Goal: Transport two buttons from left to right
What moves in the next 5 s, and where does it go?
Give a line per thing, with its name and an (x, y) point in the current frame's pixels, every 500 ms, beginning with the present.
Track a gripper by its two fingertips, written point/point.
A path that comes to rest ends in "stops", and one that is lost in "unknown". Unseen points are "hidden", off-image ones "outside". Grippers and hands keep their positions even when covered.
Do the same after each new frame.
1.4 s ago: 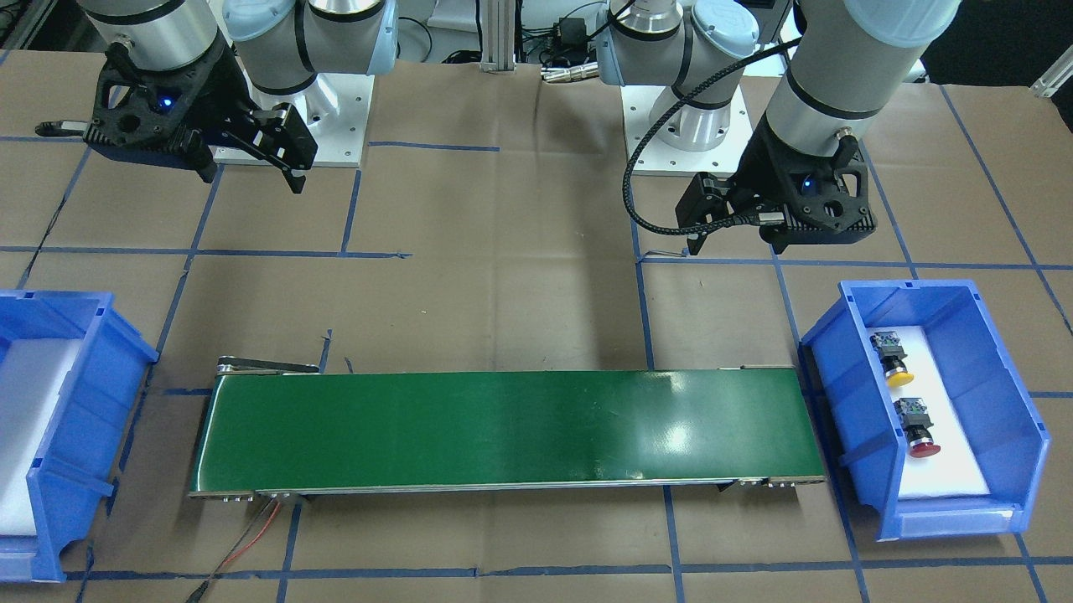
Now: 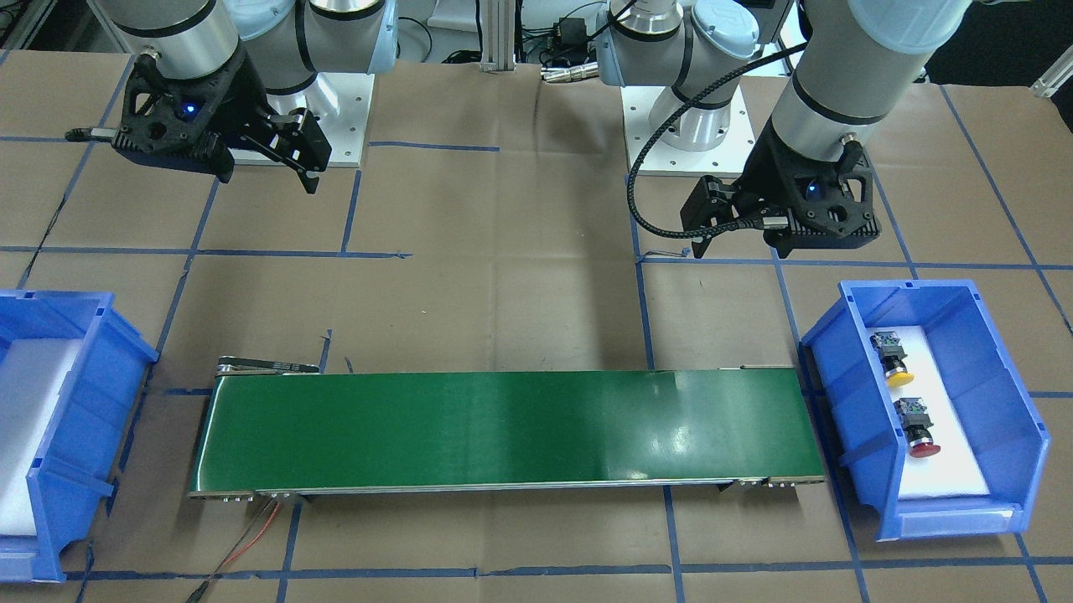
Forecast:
yellow push button: (892, 358) (892, 358) (892, 358) (892, 358) (892, 358) (892, 358) (892, 358) (892, 358) (892, 358) (911, 357) (933, 349)
robot's left gripper: (775, 253)/(699, 252) (835, 267)/(760, 268) (939, 277)/(870, 277) (997, 305)/(932, 303) (987, 334)/(924, 332) (948, 350)/(888, 349) (928, 353)/(872, 353) (913, 354)/(859, 355) (910, 354)/(862, 355) (908, 354)/(884, 355) (956, 328)/(929, 328)

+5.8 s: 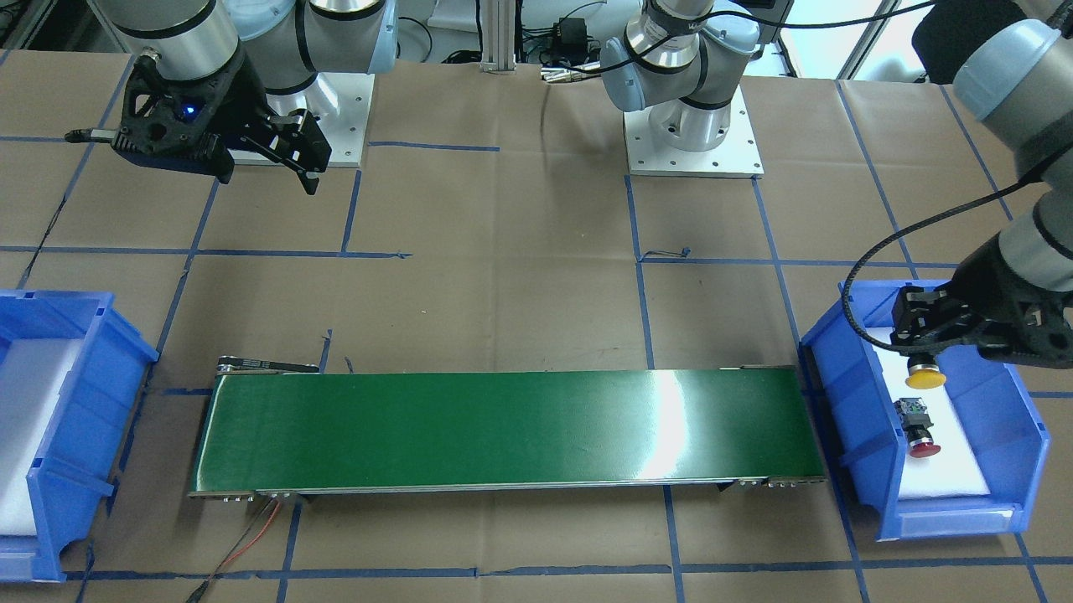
yellow push button: (919, 358) (849, 388) (779, 418) (748, 424) (737, 421) (721, 420) (705, 420) (688, 420) (671, 420) (652, 420) (636, 421)
robot's left gripper: (922, 348)/(891, 345) (821, 377)/(791, 375) (778, 413)/(748, 410) (764, 414)/(736, 413) (756, 408)/(725, 408) (805, 403)/(735, 403) (871, 366)/(790, 368) (931, 365)/(852, 365) (1007, 360)/(933, 355) (1031, 365)/(963, 359) (1013, 396)/(951, 389)

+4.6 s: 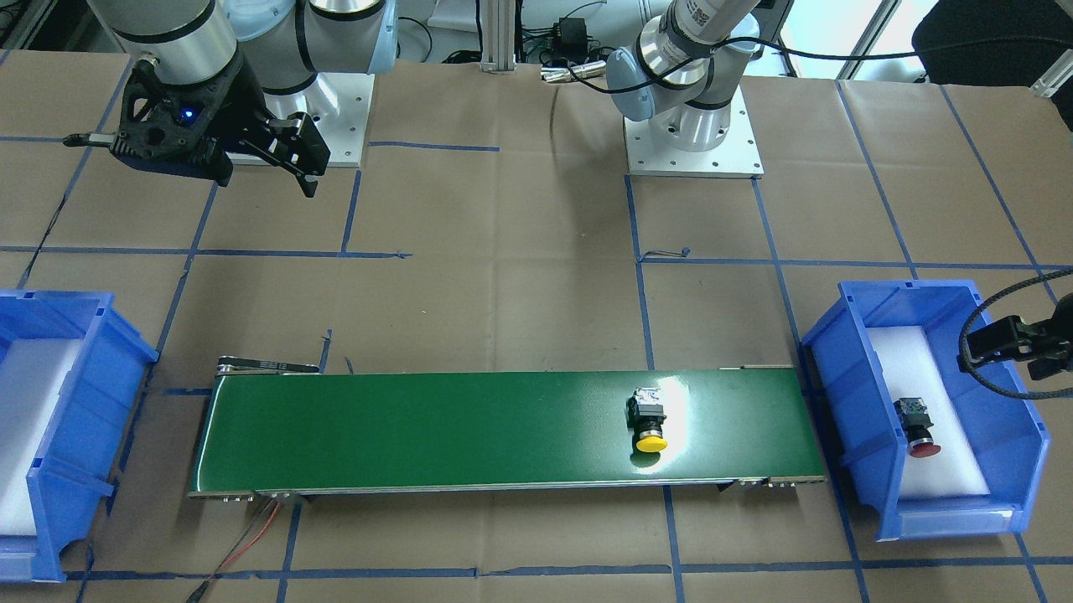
yellow push button: (647, 420) (631, 421) (615, 422) (599, 422) (585, 422) (572, 422) (554, 423) (536, 424) (521, 424) (504, 424) (489, 424)
red push button: (915, 427) (915, 427) (915, 427) (915, 427) (915, 427) (918, 425) (955, 401) (992, 376) (950, 376) (859, 384) (798, 397)
robot's left gripper: (1029, 371)/(963, 365) (1002, 405)/(942, 397) (963, 416)/(903, 410) (946, 424)/(888, 419) (939, 428)/(886, 423) (927, 428)/(900, 425) (962, 416)/(933, 413) (1004, 378)/(972, 375) (960, 369)/(926, 365) (863, 378)/(829, 377) (802, 389)/(770, 388)
robot's right gripper: (310, 190)/(231, 179) (310, 191)/(232, 180) (311, 191)/(233, 181) (311, 192)/(233, 181) (312, 191)/(234, 181) (311, 192)/(233, 181) (311, 191)/(233, 181) (311, 192)/(233, 182) (312, 193)/(234, 183) (312, 205)/(234, 196) (312, 271)/(234, 263)

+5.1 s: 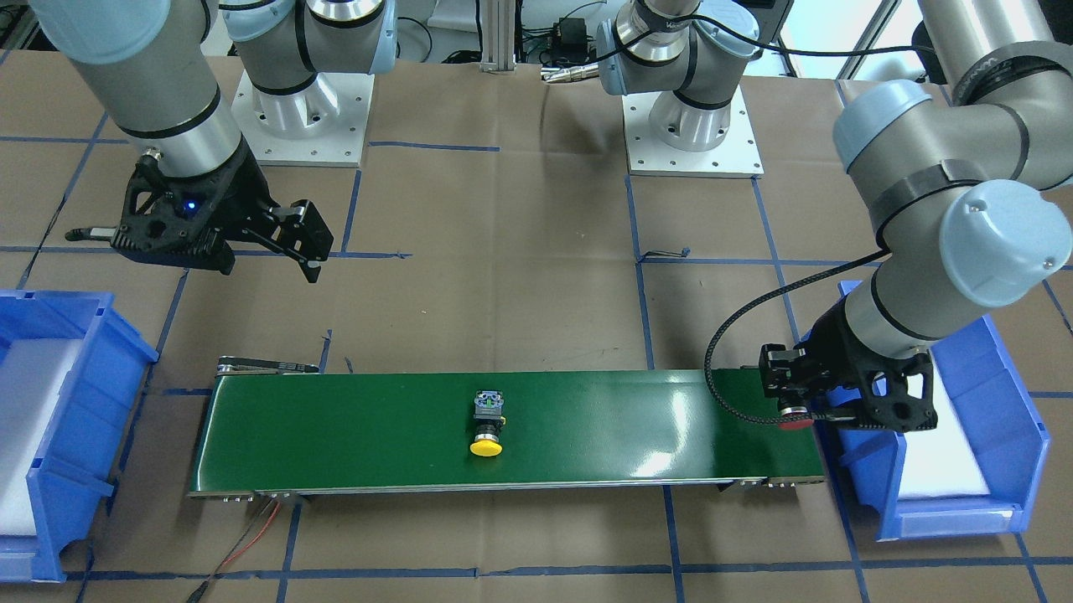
yellow push button: (486, 424) (470, 424) (454, 425) (438, 425) (423, 425) (408, 426) (391, 426) (373, 427) (357, 427) (341, 427) (275, 423)
red push button: (791, 399) (780, 406) (768, 414) (755, 419) (738, 421) (722, 422) (706, 423) (691, 423) (675, 424) (660, 424) (644, 424)
robot's left gripper: (798, 393)/(766, 392) (777, 409)/(747, 408) (771, 414)/(742, 413) (780, 415)/(738, 414) (816, 399)/(748, 398) (822, 329)/(746, 326) (791, 249)/(711, 244) (784, 234)/(707, 230) (788, 239)/(710, 237) (779, 242)/(701, 241) (775, 246)/(697, 245)
robot's right gripper: (313, 281)/(234, 273) (324, 349)/(246, 345) (345, 399)/(270, 400) (351, 408)/(277, 409) (363, 404)/(292, 406) (390, 411)/(321, 412) (401, 416)/(332, 418) (397, 422)/(328, 423) (386, 430)/(317, 428) (376, 429)/(315, 426) (370, 425)/(322, 423)

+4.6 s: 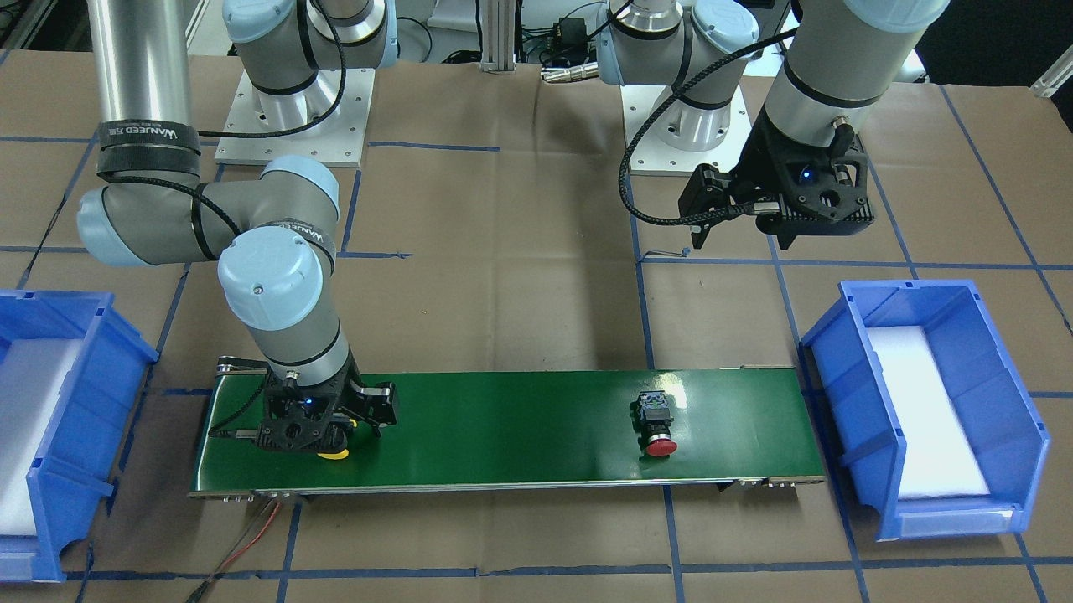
yellow push button: (337, 427) (251, 422) (165, 417) (87, 412) hidden hidden hidden (38, 373) (42, 372) stops
red push button: (655, 424) (640, 424) (624, 425) (609, 425) (595, 426) (577, 426) (560, 427) (543, 427) (526, 428) (509, 428) (492, 429)
robot's right gripper: (375, 428)/(317, 425) (362, 424)/(327, 422) (315, 428)/(284, 425) (109, 402)/(71, 400) outside outside (39, 369)/(4, 375) (64, 368)/(31, 374) (66, 364)/(35, 370) (71, 359)/(14, 368) (30, 356)/outside

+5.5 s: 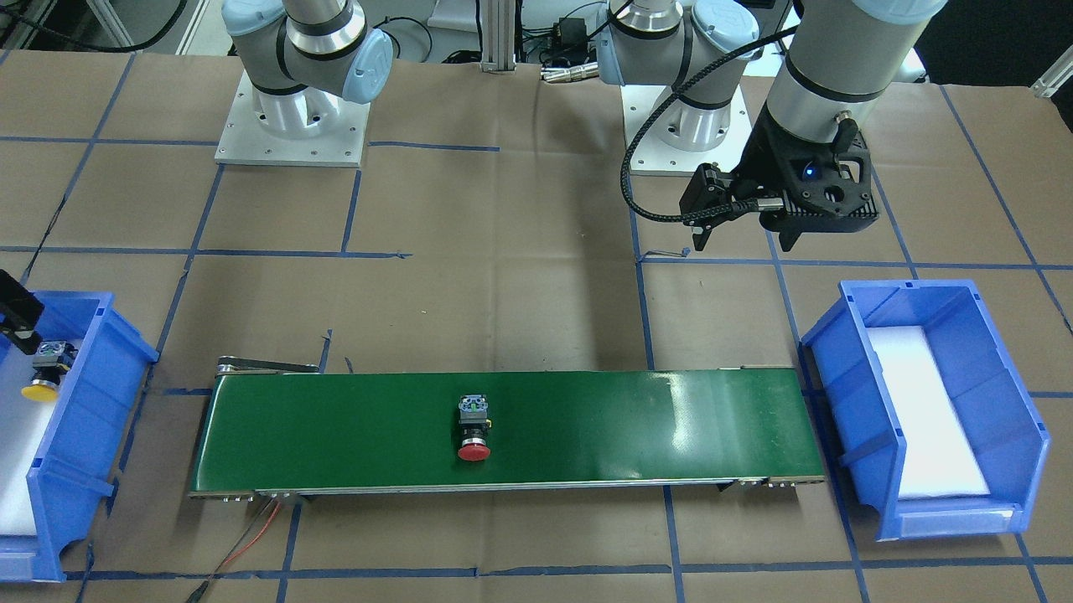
red push button: (473, 429) (457, 429) (441, 429) (422, 430) (403, 430) (385, 431) (368, 432) (323, 425) (220, 404) (116, 382) (57, 370)
robot's right gripper: (26, 347)/outside (169, 335)/(80, 328) (267, 327)/(179, 321) (315, 333)/(234, 331) (337, 377)/(264, 373) (353, 409)/(284, 404) (379, 428)/(311, 423) (379, 428)/(319, 422) (359, 416)/(330, 413) (238, 385)/(205, 383) (11, 338)/outside

